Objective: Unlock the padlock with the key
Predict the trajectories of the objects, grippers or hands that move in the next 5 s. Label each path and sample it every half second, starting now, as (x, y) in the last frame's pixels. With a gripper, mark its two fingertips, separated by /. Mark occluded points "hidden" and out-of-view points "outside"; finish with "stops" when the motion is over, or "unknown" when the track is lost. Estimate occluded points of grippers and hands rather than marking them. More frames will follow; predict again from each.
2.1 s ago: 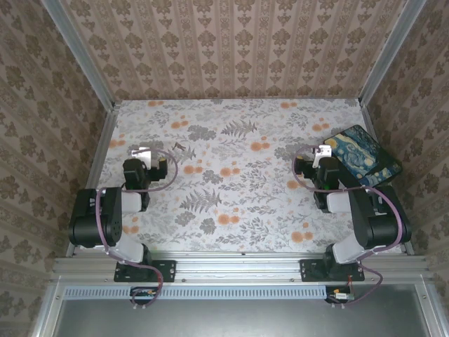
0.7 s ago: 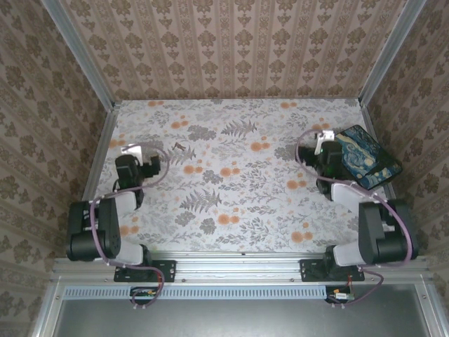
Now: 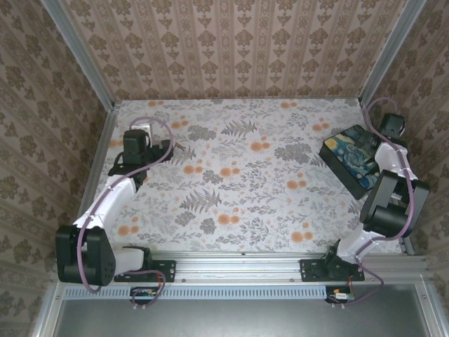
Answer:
Starry Night patterned lock box: (360, 161) (362, 161) (350, 162) (274, 152) (269, 153) (253, 160) (243, 159) (239, 154) stops
robot's left gripper: (141, 147)/(166, 144) (156, 149)/(181, 149) (165, 145)/(190, 146) (195, 165)/(217, 164) (220, 163)/(238, 158) (234, 148)/(250, 142) (216, 129)/(231, 122) (168, 145)/(179, 141) (173, 143)/(182, 140) (176, 149)/(180, 148) (176, 148)/(180, 146)
robot's right gripper: (364, 143)/(388, 156) (370, 141)/(392, 154) (360, 144)/(377, 159) (282, 136)/(298, 149) (281, 149)/(298, 155) (254, 172)/(270, 177) (228, 170)/(245, 175) (231, 171)/(248, 173) stops

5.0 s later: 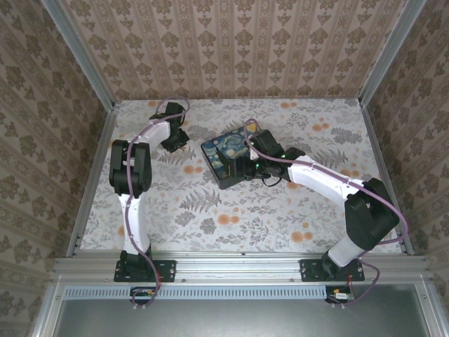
small metal keys on a ring: (180, 147) hidden hidden hidden (201, 190) stops
robot's left gripper: (176, 148)/(180, 146) (178, 146)/(178, 146) (182, 158)/(182, 158) (197, 192)/(203, 190) (187, 178)/(196, 175) (197, 188)/(202, 185) (198, 189)/(198, 189) (197, 187)/(197, 187) (194, 187)/(201, 184) (198, 189)/(199, 189) (199, 186)/(199, 186)

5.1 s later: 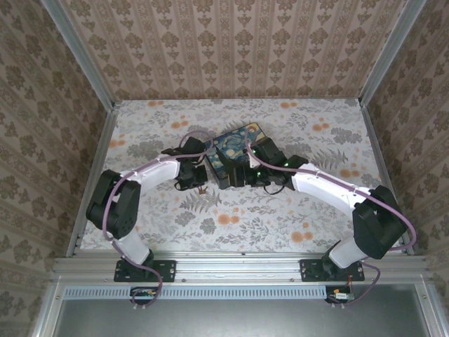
small metal keys on a ring: (202, 190) (202, 190) (202, 191) (203, 189) (204, 184) (205, 179) (206, 175) (205, 173) (207, 176) (209, 182) (209, 183)
robot's left gripper: (199, 184)/(199, 184) (197, 186)/(205, 184) (200, 191)/(202, 190) (201, 189)/(201, 189) (199, 184)/(199, 184) (202, 174)/(202, 174) (204, 172)/(204, 172) (202, 170)/(202, 170) (203, 169)/(204, 169) (192, 175)/(198, 170) (198, 181)/(204, 177)
robot's right gripper: (231, 180)/(246, 180) (227, 183)/(241, 182) (227, 183)/(242, 182) (227, 182)/(242, 181) (226, 183)/(241, 182) (212, 184)/(218, 181) (206, 178)/(212, 174) (204, 177)/(208, 174) (206, 174)/(207, 173) (216, 169)/(219, 168) (231, 165)/(235, 163)

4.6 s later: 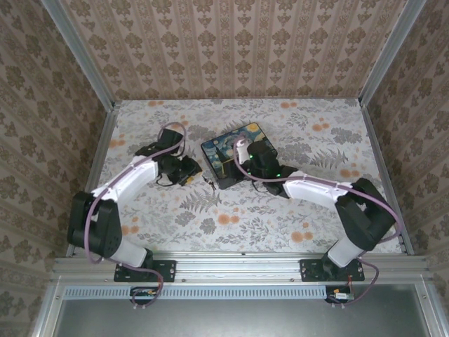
robot's left gripper: (193, 178)/(199, 173) (199, 181)/(205, 177) (201, 180)/(205, 178) (204, 178)/(204, 178) (201, 176)/(201, 176) (204, 181)/(208, 179) (204, 182)/(209, 181) (207, 179)/(207, 179) (200, 176)/(200, 176) (204, 164)/(204, 164) (218, 157)/(218, 157)
robot's right gripper: (222, 165)/(225, 164) (231, 167)/(235, 165) (232, 169)/(236, 168) (232, 171)/(236, 169) (231, 173)/(235, 171) (230, 173)/(234, 171) (231, 174)/(235, 172) (231, 174)/(235, 173) (230, 177)/(234, 175) (217, 172)/(222, 170) (228, 154)/(231, 152)

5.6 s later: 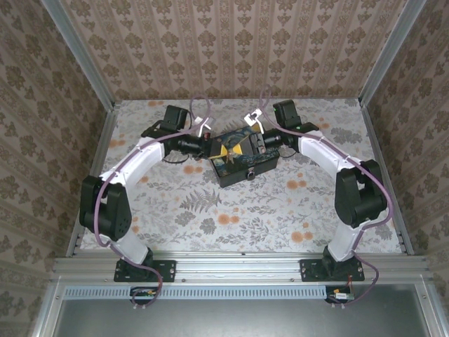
robot's left gripper: (226, 153)/(226, 153) (229, 153)/(229, 153) (229, 152)/(229, 152) (228, 151)/(229, 151) (223, 154)/(227, 153) (219, 160)/(225, 167) (225, 153)/(231, 163) (227, 150)/(231, 158) (227, 156)/(227, 156) (224, 158)/(224, 159) (228, 160)/(228, 160)
robot's right gripper: (234, 150)/(235, 149) (232, 153)/(233, 152) (229, 154)/(230, 154) (230, 154)/(230, 154) (233, 151)/(233, 151) (238, 149)/(238, 149) (236, 151)/(236, 151) (233, 152)/(233, 152) (231, 150)/(234, 154) (242, 138)/(247, 144) (237, 150)/(240, 150)

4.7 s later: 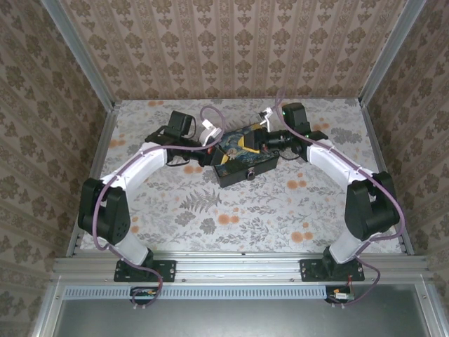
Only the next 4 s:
small metal keys on a ring: (231, 157) (232, 158) (232, 157) (233, 162) (234, 167) stops
robot's left gripper: (227, 159)/(227, 159) (227, 162)/(227, 163) (227, 160)/(227, 160) (226, 163)/(226, 164) (230, 169)/(230, 170) stops
robot's right gripper: (239, 144)/(243, 146) (235, 152)/(238, 152) (232, 156)/(239, 153) (239, 152)/(248, 149) (228, 164)/(236, 158) (231, 160)/(237, 155) (245, 147)/(251, 145) (237, 156)/(243, 152) (234, 163)/(236, 161)

